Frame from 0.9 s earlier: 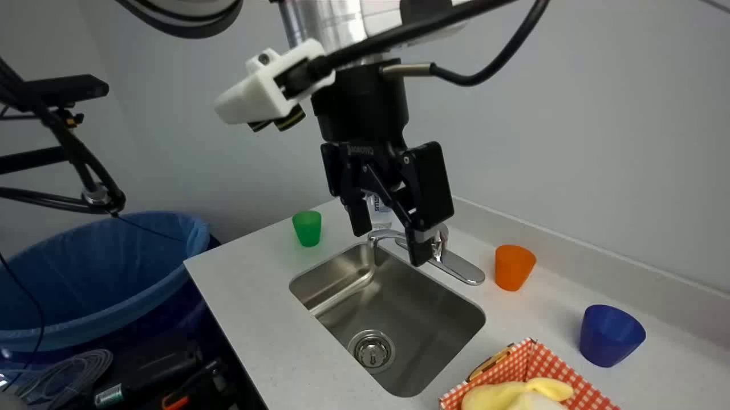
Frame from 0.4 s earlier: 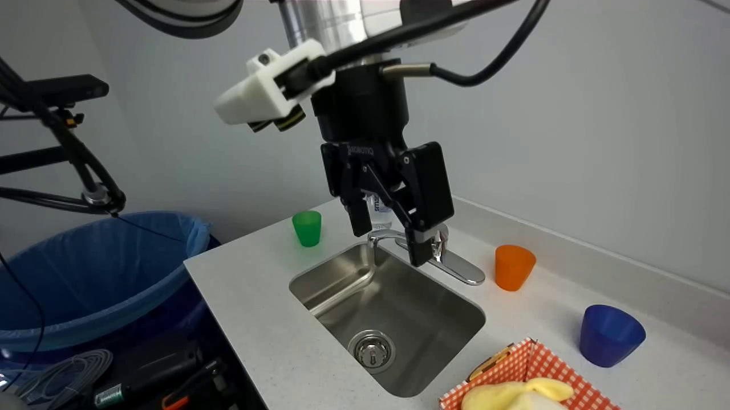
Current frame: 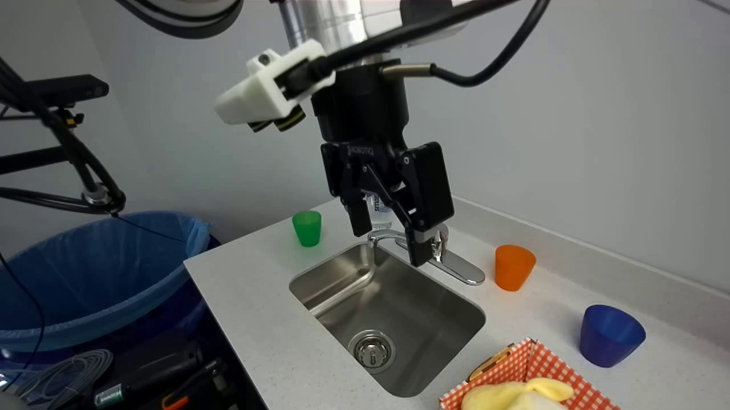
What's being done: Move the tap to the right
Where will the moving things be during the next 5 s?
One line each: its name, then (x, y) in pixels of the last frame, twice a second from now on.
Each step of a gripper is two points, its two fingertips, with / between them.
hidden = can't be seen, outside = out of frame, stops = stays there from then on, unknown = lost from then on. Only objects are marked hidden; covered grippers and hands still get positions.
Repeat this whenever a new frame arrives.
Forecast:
gripper: (422, 260)/(367, 235) (422, 260)/(367, 235) (422, 260)/(367, 235) (422, 261)/(367, 235) (418, 265)/(366, 238) (409, 251)/(364, 226) (407, 228)/(365, 207) (411, 211)/(370, 196) (413, 209)/(372, 195) (410, 212)/(370, 197) (397, 216)/(361, 203)

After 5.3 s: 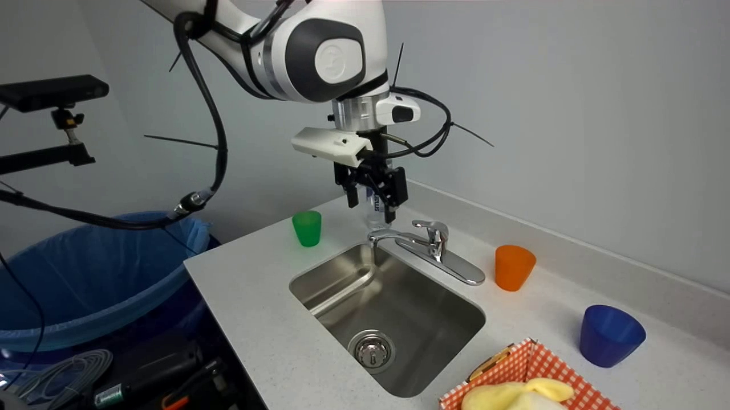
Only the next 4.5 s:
chrome tap spout: (401, 239) (401, 239) (401, 239) (402, 239) (403, 239) (405, 240) (412, 243) (424, 251) hidden (432, 255)
gripper: (390, 221)/(356, 207) (388, 218)/(358, 204) (383, 221)/(359, 207) (377, 231)/(360, 221) (376, 237)/(374, 236) (381, 239)/(381, 238) (390, 247)/(389, 247) (407, 258)/(407, 258) (432, 283)/(432, 283) (469, 288)/(465, 285)

